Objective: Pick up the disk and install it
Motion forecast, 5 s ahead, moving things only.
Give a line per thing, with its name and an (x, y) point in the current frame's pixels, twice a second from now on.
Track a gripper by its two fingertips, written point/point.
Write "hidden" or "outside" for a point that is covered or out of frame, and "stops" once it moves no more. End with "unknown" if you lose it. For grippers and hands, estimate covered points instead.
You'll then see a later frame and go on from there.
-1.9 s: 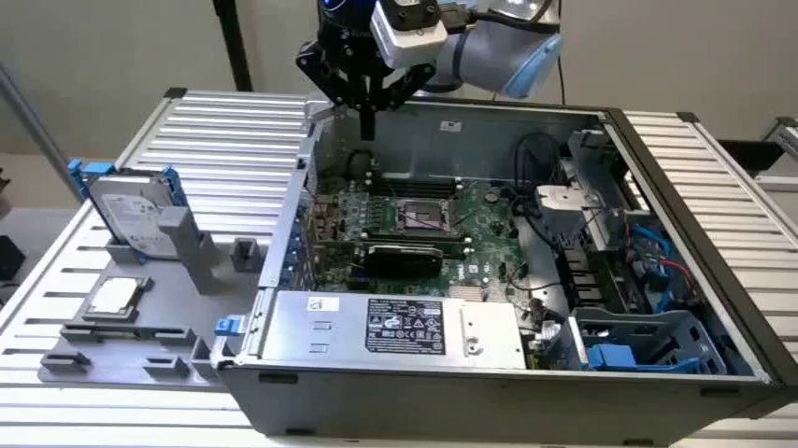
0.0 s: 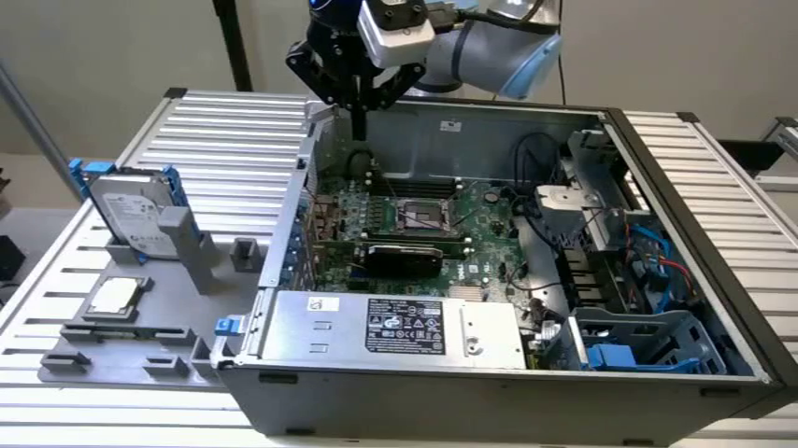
gripper: (368, 136)/(368, 136) (347, 136)/(347, 136) (325, 135)/(325, 135) (303, 135)/(303, 135) (282, 134)/(282, 134) (260, 134)/(260, 134) (238, 134)/(238, 134) (216, 134)/(216, 134) (194, 135)/(194, 135) (171, 136)/(171, 136) (149, 137)/(149, 137)

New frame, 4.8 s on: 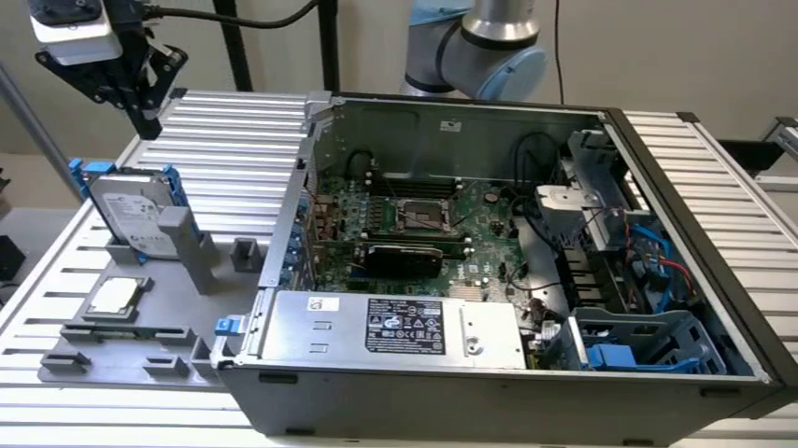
gripper: (158, 136)/(158, 136) (136, 138)/(136, 138) (114, 139)/(114, 139) (95, 139)/(95, 139) (84, 137)/(84, 137) stops

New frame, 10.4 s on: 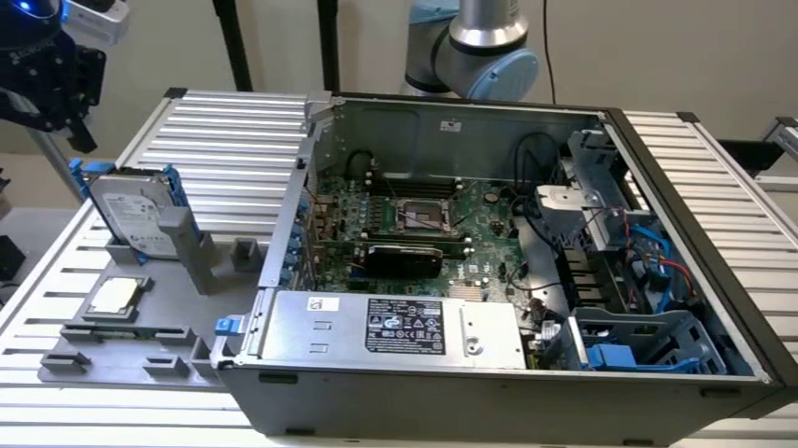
gripper: (88, 150)/(88, 150) (88, 150)/(88, 150) (89, 150)/(89, 150) (89, 150)/(89, 150) (93, 150)/(93, 150) (108, 119)/(67, 166) (110, 123)/(70, 171) (112, 130)/(72, 177) (114, 136)/(75, 183) (117, 141)/(79, 189) (120, 147)/(83, 194)

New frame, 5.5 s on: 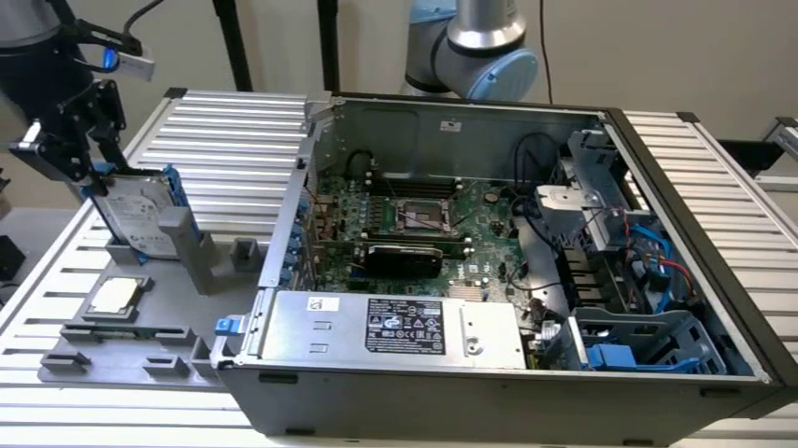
gripper: (123, 153)/(87, 200) (125, 158)/(90, 206) (127, 163)/(93, 210) (128, 165)/(94, 213) (129, 166)/(95, 213) (129, 166)/(96, 213) (118, 197)/(118, 197) (118, 197)/(118, 197) (117, 199)/(117, 199) stops

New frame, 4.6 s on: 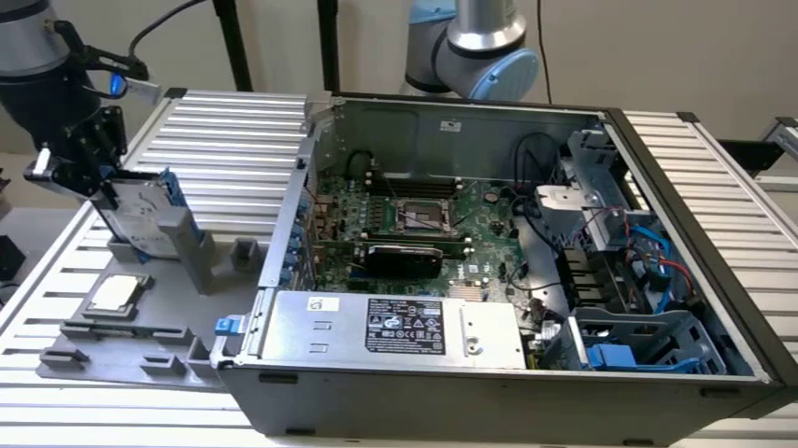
hard disk in blue caddy: (138, 215) (138, 215) (137, 215) (138, 214) (139, 213) (140, 211) (141, 209) (141, 206) (137, 196) (133, 185) (128, 175)
gripper: (115, 202)/(115, 202) (114, 203)/(114, 203) (114, 204)/(114, 204) (114, 203)/(114, 203) (115, 202)/(115, 202) (116, 200)/(116, 200) (118, 198)/(118, 198) (117, 196)/(117, 196) (113, 188)/(113, 188) (107, 178)/(107, 178) (100, 164)/(100, 164)

